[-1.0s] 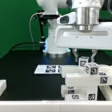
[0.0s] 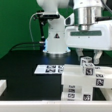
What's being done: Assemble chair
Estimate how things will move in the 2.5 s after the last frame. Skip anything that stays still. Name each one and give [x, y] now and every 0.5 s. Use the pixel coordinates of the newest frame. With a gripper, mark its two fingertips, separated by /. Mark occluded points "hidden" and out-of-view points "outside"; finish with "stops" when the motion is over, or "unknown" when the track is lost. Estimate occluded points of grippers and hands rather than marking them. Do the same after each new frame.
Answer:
white chair assembly: [88, 82] [88, 82] [88, 82] [89, 83] [84, 83] [82, 82]
white tagged chair nut: [86, 62] [87, 62] [87, 62] [89, 63] [86, 63] [85, 63]
gripper: [83, 61]/[95, 63] [78, 60]/[98, 61] [79, 62]/[98, 61] [84, 62]/[92, 62] [83, 62]/[92, 62] [84, 62]/[92, 62]

